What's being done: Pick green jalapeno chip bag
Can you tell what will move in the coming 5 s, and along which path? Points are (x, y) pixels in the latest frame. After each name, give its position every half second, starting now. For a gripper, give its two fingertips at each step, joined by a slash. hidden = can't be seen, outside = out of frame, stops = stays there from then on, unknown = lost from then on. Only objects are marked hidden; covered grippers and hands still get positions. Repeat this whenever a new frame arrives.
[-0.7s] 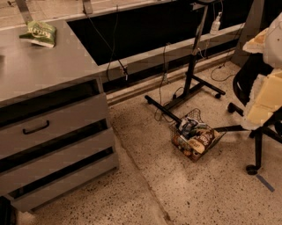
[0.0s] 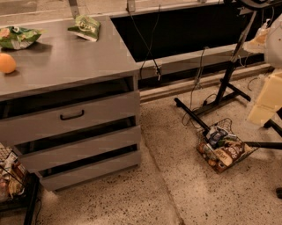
green jalapeno chip bag: (86, 28) (120, 35) (153, 42) (150, 48) (165, 69) stops
robot gripper with yellow fingers: (247, 125)/(244, 48) (247, 125)/(244, 48) (246, 125)/(244, 48) (246, 125)/(244, 48) (246, 125)/(244, 48) (243, 118)/(243, 43) (223, 91)/(233, 25) (201, 73)/(215, 20) (183, 66)/(201, 22) (171, 66)/(191, 29) (164, 69)/(184, 37)

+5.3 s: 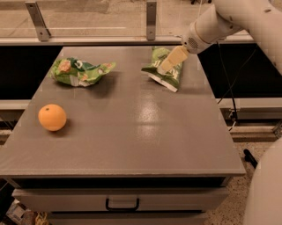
green jalapeno chip bag: (165, 69) (165, 69) (165, 69) (164, 68) (163, 67) (163, 67) (163, 66) (165, 62) (167, 58) (167, 48) (167, 38)
robot gripper with yellow fingers: (159, 72)/(179, 41) (156, 76)/(174, 48) (155, 77)/(171, 51) (156, 74)/(168, 56) (157, 72)/(164, 60) (157, 72)/(164, 60) (157, 72)/(164, 60) (160, 66)/(166, 55) (163, 61)/(168, 51) (163, 51)/(169, 40) (164, 41)/(169, 30)

